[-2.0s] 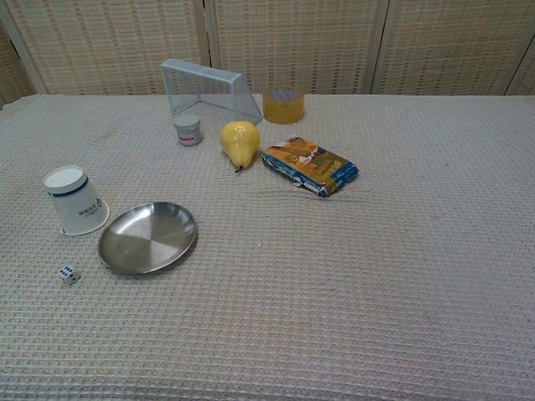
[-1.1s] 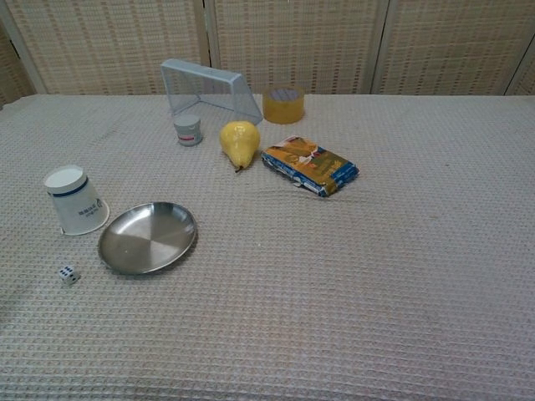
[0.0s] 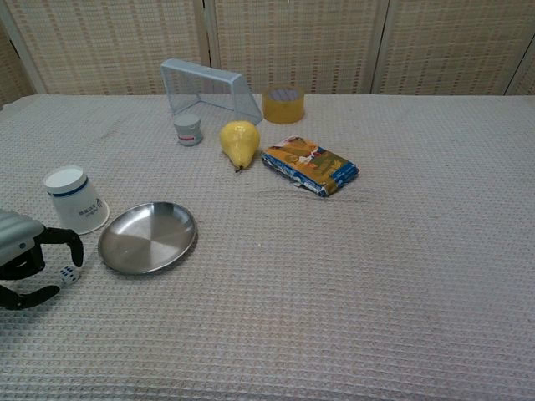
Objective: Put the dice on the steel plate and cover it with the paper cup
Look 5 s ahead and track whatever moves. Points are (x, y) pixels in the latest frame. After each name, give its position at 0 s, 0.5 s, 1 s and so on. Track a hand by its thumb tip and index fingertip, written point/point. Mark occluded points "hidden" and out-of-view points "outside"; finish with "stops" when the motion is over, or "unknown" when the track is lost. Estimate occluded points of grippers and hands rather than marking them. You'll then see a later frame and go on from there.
white dice: (69, 275) (69, 275) (68, 274) (82, 253) (152, 231) stops
five-fingered robot hand: (58, 289)/(79, 265) (64, 287)/(79, 268) (68, 285)/(77, 269) (83, 264)/(91, 247) (152, 239)/(160, 225) (142, 231)/(164, 202) (97, 198)/(129, 149) (54, 197)/(85, 142) (65, 203)/(94, 164) (66, 205)/(86, 179) (68, 201)/(89, 175)

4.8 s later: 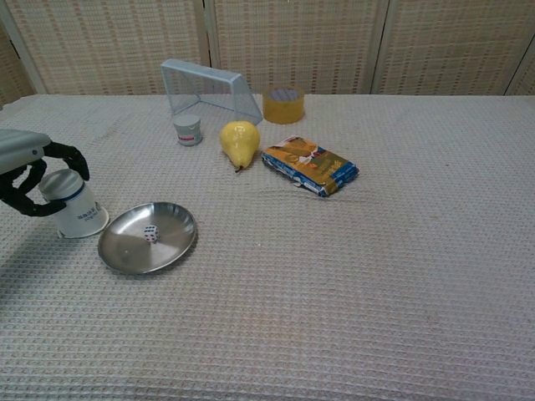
white paper cup with blue stripe: (73, 205) (79, 198) (119, 213) (146, 223) (130, 219) (131, 224) (136, 214) (132, 210) (134, 226) (126, 210) (130, 222)
five-fingered robot hand: (65, 204)/(87, 179) (71, 196)/(92, 170) (111, 213)/(134, 186) (138, 225)/(164, 198) (123, 221)/(147, 195) (122, 224)/(148, 198) (127, 214)/(152, 188) (125, 211)/(148, 185) (125, 223)/(150, 198) (120, 210)/(142, 185) (122, 221)/(147, 195)

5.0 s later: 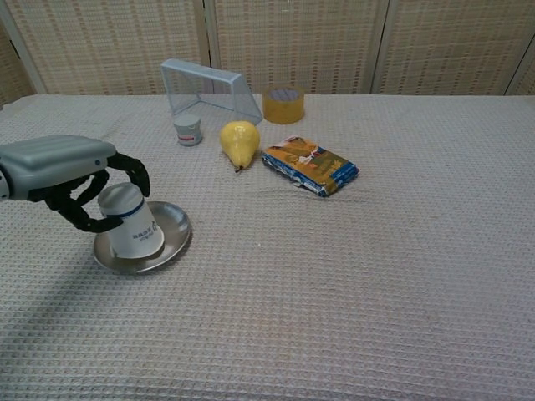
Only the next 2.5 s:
white paper cup with blue stripe: (130, 222) (131, 222) (89, 200) (56, 198) (47, 214) (50, 211)
five-fingered robot hand: (122, 221)/(147, 195) (124, 223)/(149, 197) (82, 200)/(105, 174) (49, 197)/(75, 167) (31, 211)/(66, 164) (21, 207)/(60, 146)

